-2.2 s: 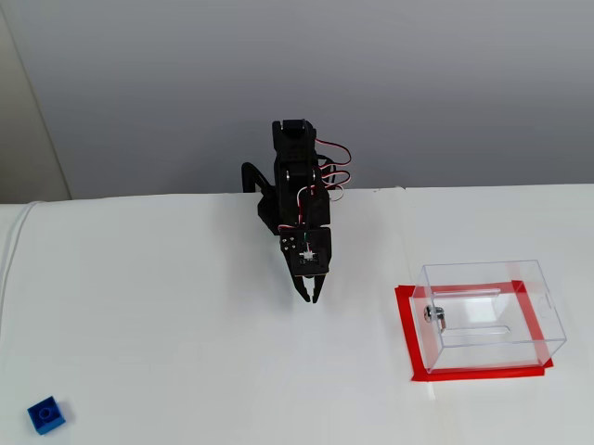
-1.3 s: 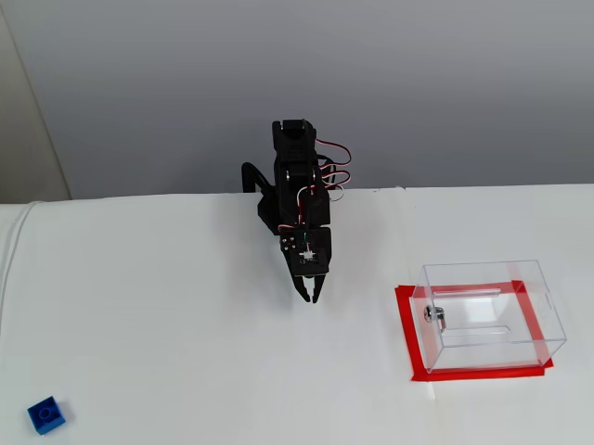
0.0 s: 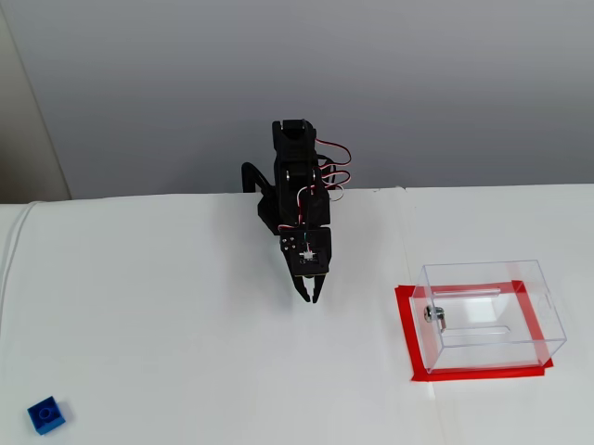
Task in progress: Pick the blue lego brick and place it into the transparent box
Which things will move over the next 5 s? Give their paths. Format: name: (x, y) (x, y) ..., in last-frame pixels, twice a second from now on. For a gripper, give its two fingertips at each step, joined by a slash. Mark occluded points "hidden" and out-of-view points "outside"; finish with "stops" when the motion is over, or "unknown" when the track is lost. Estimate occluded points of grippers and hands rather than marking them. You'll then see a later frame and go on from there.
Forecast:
gripper: (309, 303)/(309, 303) (309, 303)/(309, 303) (309, 303)/(309, 303) (309, 303)/(309, 303) (309, 303)/(309, 303) (309, 303)/(309, 303) (288, 303)/(288, 303) (247, 294)/(247, 294) (208, 277)/(208, 277) (198, 268)/(198, 268) (225, 289)/(225, 289)

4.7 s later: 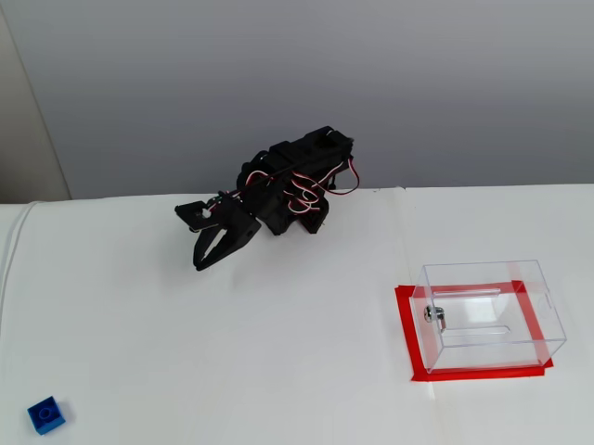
gripper: (201, 271)/(201, 271) (225, 289)/(225, 289) (218, 295)/(218, 295) (195, 303)/(195, 303) (163, 323)/(163, 323) (148, 371)/(138, 366) (142, 394)/(120, 382) (114, 424)/(91, 411) (84, 424)/(61, 409) (61, 423)/(41, 407) (43, 417)/(23, 400)

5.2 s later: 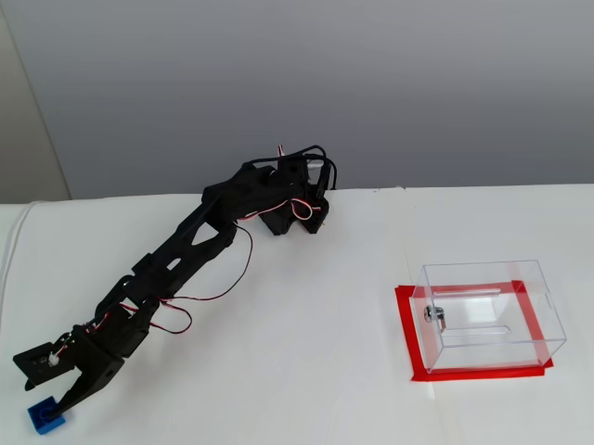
gripper: (43, 424)/(23, 407) (45, 432)/(26, 415) (42, 427)/(23, 410) (43, 429)/(24, 412) (48, 429)/(29, 412) (46, 429)/(27, 412) (53, 428)/(34, 412) (53, 428)/(35, 412) (54, 428)/(40, 416) stops

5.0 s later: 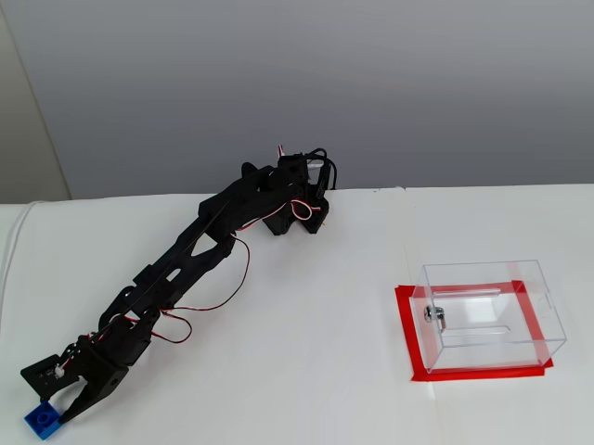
blue lego brick: (44, 420) (52, 420) (61, 418) (71, 413) (80, 409) (134, 386) (246, 350) (383, 316) (447, 294) (511, 273) (498, 287)
gripper: (54, 428)/(40, 417) (67, 426)/(53, 415) (66, 427)/(52, 417) (56, 428)/(40, 416) (89, 422)/(70, 411) (143, 390)/(120, 381) (263, 350)/(238, 346) (400, 303)/(379, 307) (496, 275)/(486, 285) (509, 259)/(505, 271) (505, 259)/(501, 271)

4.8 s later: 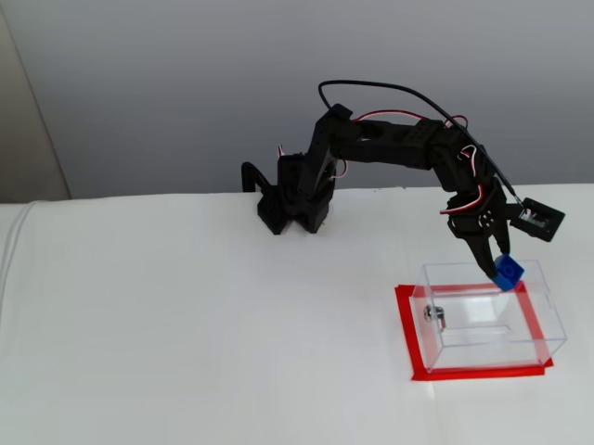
blue lego brick: (507, 273) (481, 315) (472, 325) (470, 319) (469, 313) stops
gripper: (505, 259)/(501, 271) (505, 259)/(501, 272) (505, 259)/(498, 280) (480, 266)/(478, 269) (394, 273)/(394, 273) (331, 282)/(331, 282) (316, 304)/(316, 304) (310, 305)/(310, 305) (315, 302)/(315, 302) stops

